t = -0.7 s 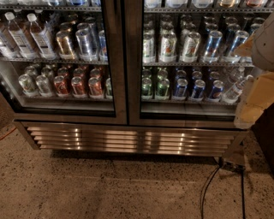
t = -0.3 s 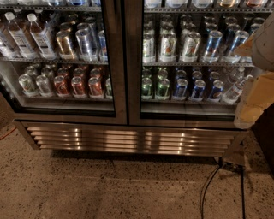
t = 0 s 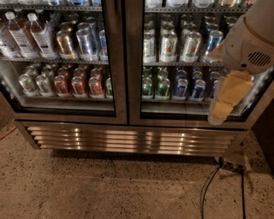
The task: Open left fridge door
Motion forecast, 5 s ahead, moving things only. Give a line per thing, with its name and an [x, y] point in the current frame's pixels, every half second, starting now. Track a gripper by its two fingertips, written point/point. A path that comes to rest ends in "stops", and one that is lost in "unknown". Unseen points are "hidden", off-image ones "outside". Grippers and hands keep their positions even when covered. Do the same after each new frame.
steel-framed glass fridge door: [63, 58] [63, 58] [63, 58] [63, 58] [63, 58] [63, 58] [69, 60] [76, 62] [89, 64] [105, 65] [121, 66]
robot gripper: [209, 56]/[214, 122] [190, 52]/[190, 106] [185, 55]/[179, 98] [187, 59]/[178, 94] [191, 56]/[183, 90] [192, 45]/[179, 83] [191, 40]/[176, 82] [189, 37]/[174, 83] [189, 33]/[172, 80] [191, 29]/[170, 74] [192, 25]/[169, 68]

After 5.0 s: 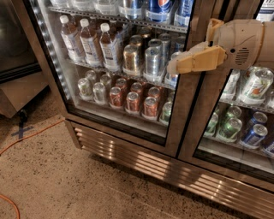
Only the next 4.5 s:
steel-framed glass fridge door: [121, 66] [119, 68] [116, 69] [114, 70] [109, 72] [103, 73] [98, 75] [143, 84] [109, 71] [62, 55]
robot gripper: [192, 25]/[169, 68] [188, 26]/[164, 65] [183, 28]/[160, 61] [172, 33]/[166, 46] [168, 36]/[167, 42] stops

